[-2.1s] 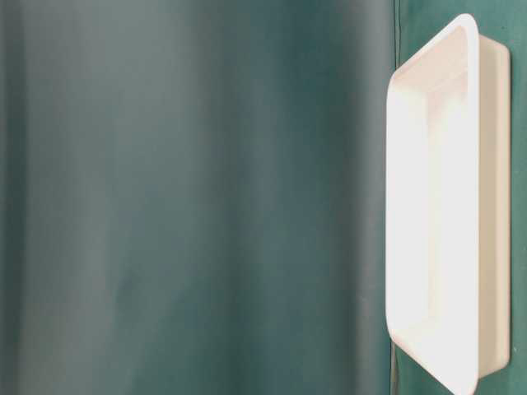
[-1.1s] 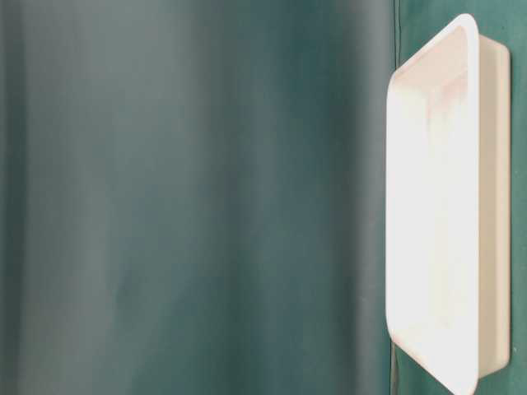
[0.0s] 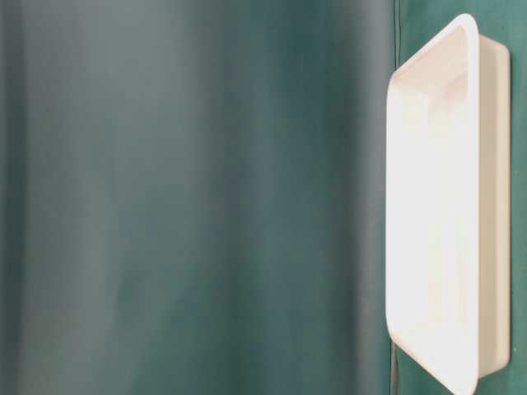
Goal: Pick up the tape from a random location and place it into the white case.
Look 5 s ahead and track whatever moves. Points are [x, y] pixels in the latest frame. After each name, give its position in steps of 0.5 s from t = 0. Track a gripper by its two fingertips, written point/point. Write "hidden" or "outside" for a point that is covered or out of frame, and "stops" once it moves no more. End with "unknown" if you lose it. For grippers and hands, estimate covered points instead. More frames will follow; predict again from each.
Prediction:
left gripper: outside outside outside [33, 280]/[89, 232] [28, 81]/[86, 81] [140, 23]/[168, 39] [248, 18]/[246, 40] [294, 40]/[277, 65] [333, 57]/[303, 84] [330, 41]/[300, 72] [328, 31]/[298, 64]

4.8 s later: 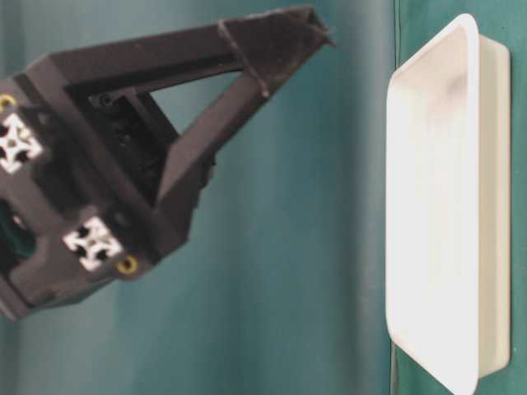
white tape roll: hidden hidden hidden hidden hidden hidden hidden [501, 84] [428, 94] [300, 110] [191, 123]
left gripper: [328, 31]/[298, 64] outside outside outside outside outside outside [511, 54]/[494, 72] [439, 70]/[423, 86] [315, 97]/[299, 110] [208, 119]/[192, 129]

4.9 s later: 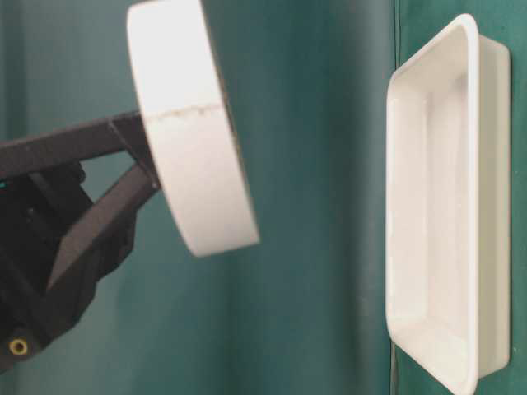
white tape roll: [193, 124] [182, 118] [171, 112] [198, 128] [220, 150] [225, 183] [231, 192] [231, 192] [241, 196] [308, 209] [373, 217]
left gripper: [209, 120]/[194, 130] [198, 115]/[183, 126] [188, 110]/[173, 122] [210, 130]/[199, 138] [228, 155]/[219, 160] [233, 186]/[224, 191] [237, 194]/[228, 199] [237, 194]/[228, 199] [247, 199]/[238, 203] [315, 213]/[305, 215] [380, 221]/[370, 223]

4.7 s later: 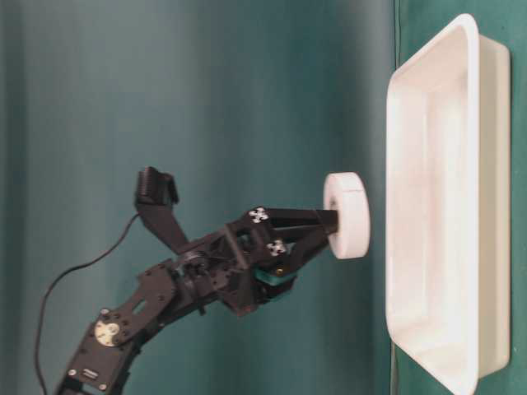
white tape roll: [347, 216] [390, 217] [434, 219] [449, 220] stops
left gripper: [353, 220]/[343, 221] [397, 222]/[387, 223] [441, 224]/[430, 225] [446, 213]/[427, 235] [442, 208]/[418, 235] [305, 212]/[296, 238] [324, 209]/[311, 233] [352, 201]/[332, 218] [229, 294]/[230, 313] outside outside

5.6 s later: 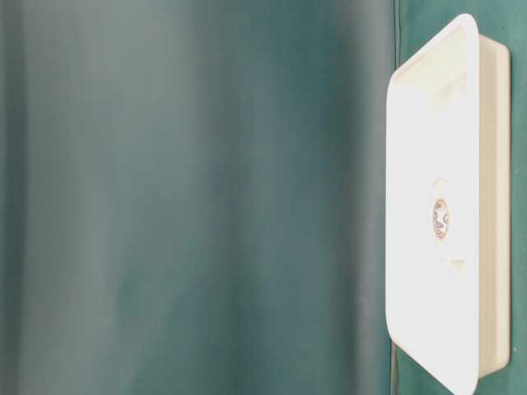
right gripper: outside outside [268, 0]/[247, 29] [268, 141]/[245, 179] [279, 208]/[259, 240] [394, 194]/[352, 225] [428, 184]/[378, 218] [433, 179]/[380, 216] [434, 186]/[380, 222] [487, 206]/[464, 235] outside

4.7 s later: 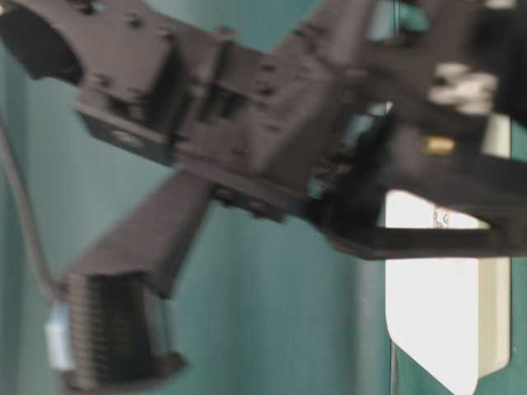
blue tape roll: hidden hidden hidden hidden hidden hidden hidden [339, 177] [273, 170] stops
right gripper: [525, 216]/[525, 240] outside outside outside outside outside outside [376, 156]/[336, 180] [301, 150]/[271, 173] stops

